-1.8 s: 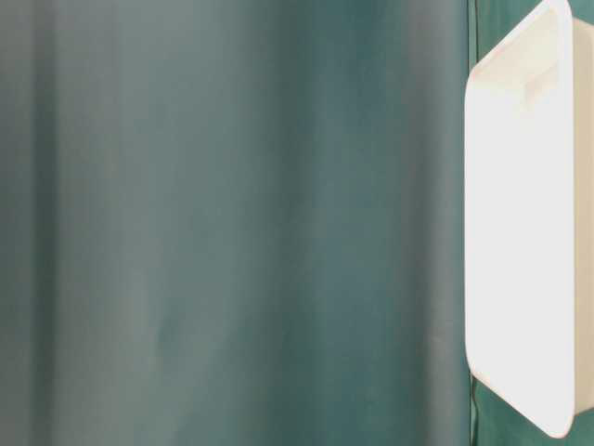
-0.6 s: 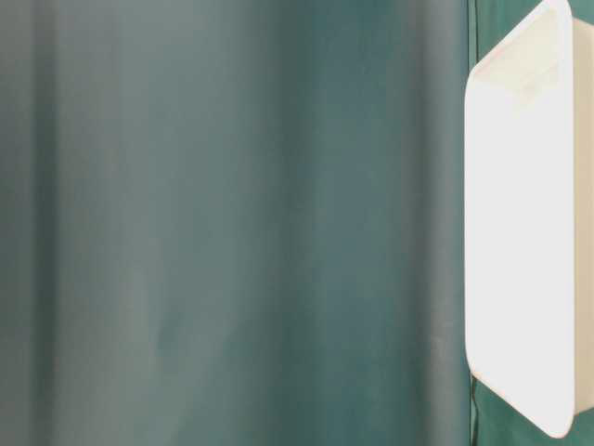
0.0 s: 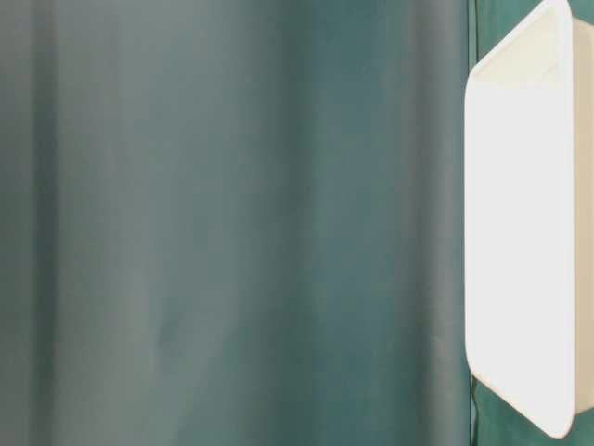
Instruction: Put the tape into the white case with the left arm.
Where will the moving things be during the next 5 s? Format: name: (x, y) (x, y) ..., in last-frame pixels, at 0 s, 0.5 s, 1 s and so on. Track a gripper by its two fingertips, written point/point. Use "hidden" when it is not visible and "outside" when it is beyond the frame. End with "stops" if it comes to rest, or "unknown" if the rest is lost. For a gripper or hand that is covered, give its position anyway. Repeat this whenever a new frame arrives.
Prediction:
robot's left gripper: outside (382, 405)/(401, 443) (405, 391)/(431, 426) (426, 409)/outside (449, 437)/outside (498, 325)/(567, 393) (523, 178)/outside outside outside outside outside

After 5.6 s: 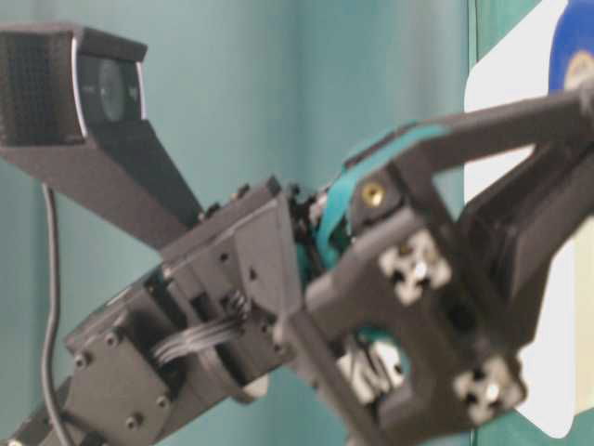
blue tape roll: (587, 70) (571, 210) (489, 289) (475, 307) (521, 307) (535, 307) stops
robot's left gripper: (570, 97)/outside (534, 203)/(551, 203) (449, 291)/(457, 286) (437, 296)/(444, 291) (450, 304)/(478, 289) (416, 333)/(442, 322) (401, 421)/(429, 431) outside outside outside outside

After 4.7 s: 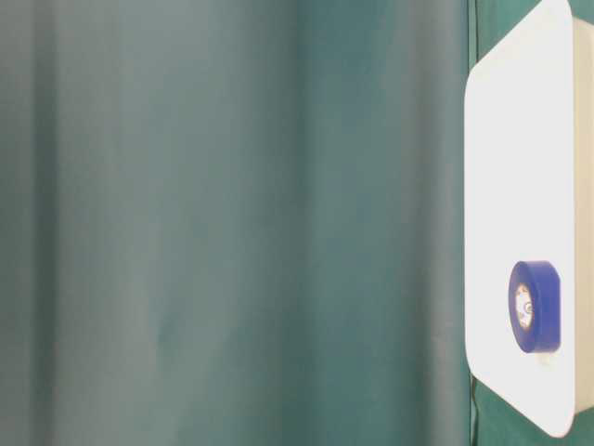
white tape roll: hidden hidden hidden hidden hidden hidden hidden hidden hidden (483, 202) (462, 209)
robot's left gripper: outside (490, 422)/outside (511, 266)/(581, 299) (546, 187)/outside outside outside outside outside (534, 173)/(556, 177) (461, 192)/(475, 190) (443, 204)/(455, 200)

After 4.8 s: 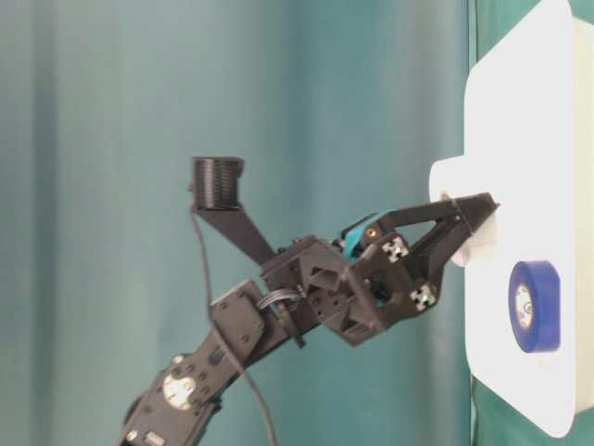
white tape roll: (463, 210) (461, 207) (524, 202) (535, 201) stops
robot's left gripper: (443, 202)/(455, 200) (442, 198)/(454, 194) (437, 201)/(476, 193) (430, 222)/(465, 216) (392, 308)/(425, 315) (398, 411)/(435, 436) outside outside outside outside outside

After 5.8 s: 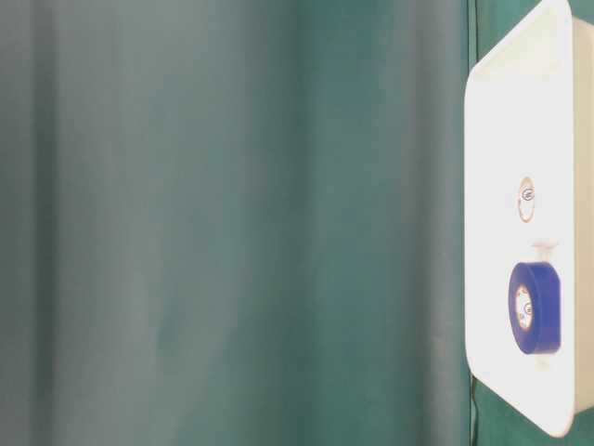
teal tape roll: hidden hidden hidden hidden hidden hidden hidden (527, 383) (466, 306) (465, 280) (486, 279)
robot's left gripper: outside outside outside outside outside outside outside (469, 350)/(485, 365) (406, 289)/(418, 294) (407, 259)/(418, 260) (432, 274)/(443, 275)

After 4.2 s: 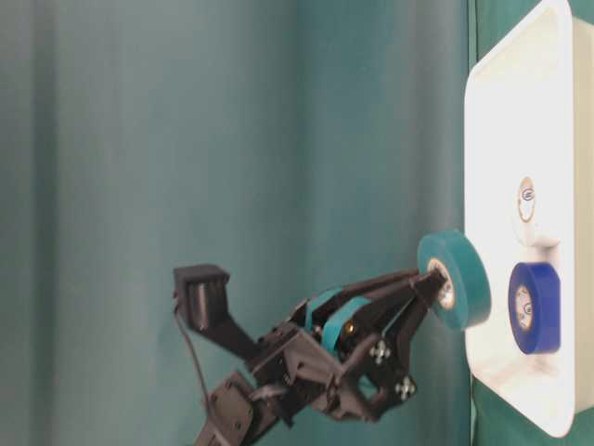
teal tape roll: (454, 281) (474, 279) (526, 324) (539, 340) stops
robot's left gripper: (400, 273)/(412, 275) (416, 259)/(427, 260) (468, 313)/(480, 317) (450, 324)/(494, 336) (405, 322)/(454, 337) (351, 399)/(397, 437) outside outside outside outside outside

